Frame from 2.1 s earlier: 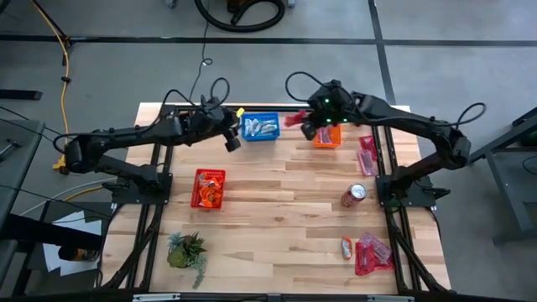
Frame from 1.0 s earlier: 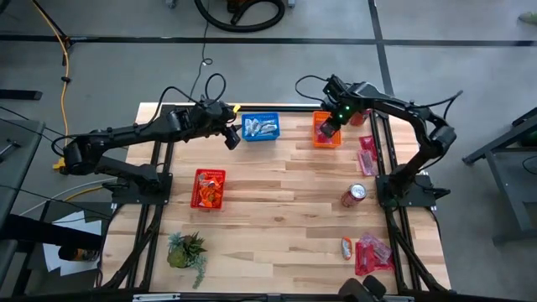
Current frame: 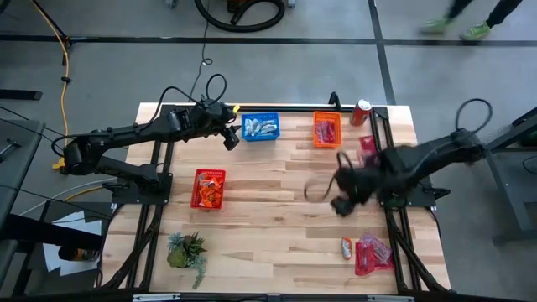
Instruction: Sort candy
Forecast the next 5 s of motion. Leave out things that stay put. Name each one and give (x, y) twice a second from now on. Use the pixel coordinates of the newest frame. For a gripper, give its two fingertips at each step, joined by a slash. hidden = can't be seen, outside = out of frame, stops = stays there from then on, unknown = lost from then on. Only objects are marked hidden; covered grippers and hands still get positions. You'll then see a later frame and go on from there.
orange and white candy: (347, 247) hidden hidden hidden hidden hidden hidden (260, 197) (248, 192) (242, 196) (230, 191)
robot's left gripper: (235, 118)/(240, 126) (243, 130)/(246, 138) (256, 150)/(258, 157) (253, 169)/(256, 177) (234, 160)/(236, 166) (235, 161)/(237, 167) (232, 154)/(235, 162) (242, 171)/(240, 184) (241, 186)/(237, 199) stops
robot's right gripper: (338, 213)/(348, 205) (340, 265)/(355, 260) (336, 263)/(348, 254) (338, 260)/(351, 252) (338, 254)/(351, 245) (344, 251)/(355, 244) (348, 252)/(349, 251) (278, 212)/(278, 212) (251, 197)/(251, 197) (247, 202)/(247, 202) (247, 205)/(247, 205)

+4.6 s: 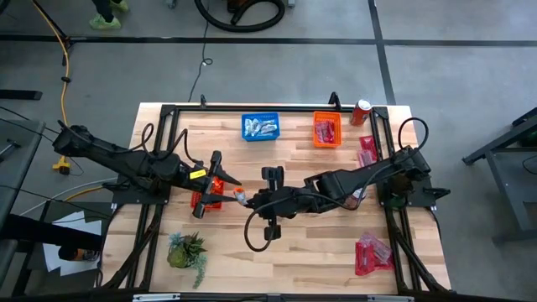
orange and white candy: (241, 197) (227, 190) (213, 183) (203, 179) (203, 187) (202, 194) stops
robot's left gripper: (241, 186)/(237, 199) (241, 190)/(238, 199) (229, 181)/(229, 181) (197, 174)/(197, 174) (202, 194)/(202, 194) (202, 186)/(205, 194) (205, 152)/(210, 164) (219, 122)/(225, 132) (235, 101)/(241, 108) (231, 91)/(238, 98) (223, 82)/(228, 91)
robot's right gripper: (246, 205)/(246, 205) (247, 205)/(247, 205) (262, 192)/(264, 184) (298, 197)/(302, 183) (316, 202)/(323, 189) (317, 191)/(326, 181) (325, 171)/(336, 165) (354, 166)/(367, 163) (357, 157)/(369, 155) (359, 155)/(368, 153) (359, 161)/(366, 160)

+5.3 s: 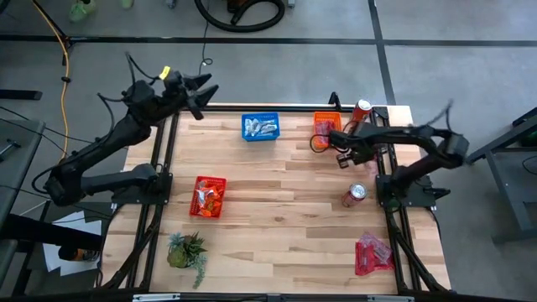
pink candy packet: (368, 162) hidden (330, 125) (326, 133) (325, 133) (325, 133) (325, 133) (325, 133) (325, 133) (325, 133) hidden
red candy packet: (364, 258) (364, 258) (364, 258) (364, 258) (364, 258) (364, 258) (364, 258) (364, 258) (364, 258) (357, 263) (323, 211)
robot's left gripper: (212, 76)/(218, 85) (230, 91)/(236, 100) (234, 81)/(235, 91) (226, 78)/(226, 88) (228, 82)/(228, 93) (231, 89)/(231, 100) stops
robot's right gripper: (362, 160)/(364, 160) (324, 116)/(324, 116) (326, 110)/(326, 110) (321, 126)/(322, 126) (315, 122)/(325, 122) (325, 135)/(333, 133) (339, 240)/(345, 235) (362, 268)/(376, 266) (358, 262)/(370, 260) (363, 267)/(365, 267) (314, 234)/(314, 234)

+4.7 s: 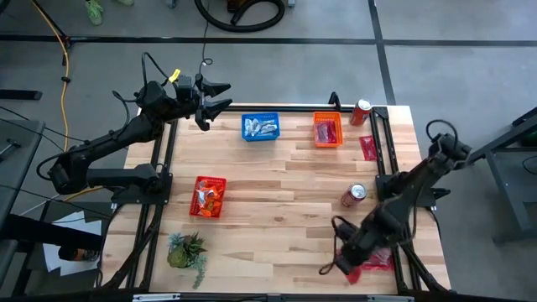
red candy packet: (351, 266) (305, 175) (303, 150) (313, 142) (324, 133) stops
red candy packet: (368, 148) (368, 148) (368, 148) (368, 148) (368, 148) (368, 148) (368, 148) (368, 148) (368, 148) (360, 134) (350, 118)
robot's right gripper: (353, 265)/(353, 265) (297, 186)/(297, 186) (323, 105)/(323, 105) (330, 126)/(330, 126) (326, 132)/(326, 132) (324, 125)/(333, 122) (352, 128)/(363, 125) (361, 146)/(372, 146) (361, 149)/(372, 149) (365, 153)/(366, 153) (362, 135)/(362, 135)

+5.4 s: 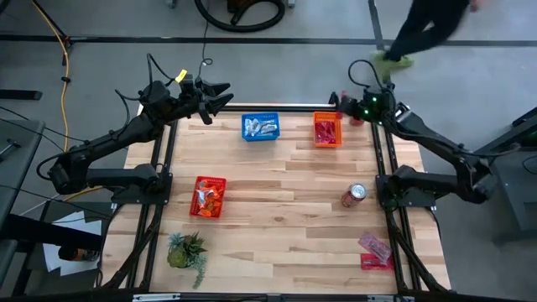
red candy packet: (342, 105) (329, 120) (324, 127) (324, 129) stops
pink candy packet: (375, 246) (375, 246) (375, 246) (375, 246) (375, 246) (375, 246) (375, 246) (375, 246) (375, 246) (377, 253) (325, 211)
robot's right gripper: (341, 105)/(341, 105) (333, 109)/(333, 109) (331, 130)/(331, 130) (328, 131)/(332, 131) (323, 104)/(331, 103) (302, 154)/(305, 151) (343, 237)/(350, 230) (372, 248)/(381, 241) (370, 249)/(378, 243) (376, 251)/(376, 251) (330, 232)/(330, 232)

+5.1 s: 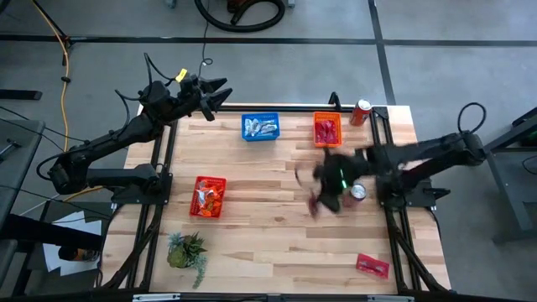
pink candy packet: (315, 203) (326, 93) (328, 121) (327, 129) stops
robot's left gripper: (227, 80)/(231, 89) (228, 83)/(231, 88) (229, 84)/(231, 89) (230, 85)/(232, 91) (230, 85)/(232, 91) (230, 86)/(232, 93) (230, 87)/(233, 94) (231, 89)/(234, 95) stops
robot's right gripper: (315, 208)/(315, 207) (325, 94)/(325, 94) (326, 110)/(326, 110) (323, 128)/(323, 128) (322, 125)/(328, 123) (312, 136)/(317, 134) (320, 212)/(323, 204) (367, 256)/(371, 248) (373, 268)/(378, 261) (370, 271)/(375, 263) (367, 274)/(368, 274)

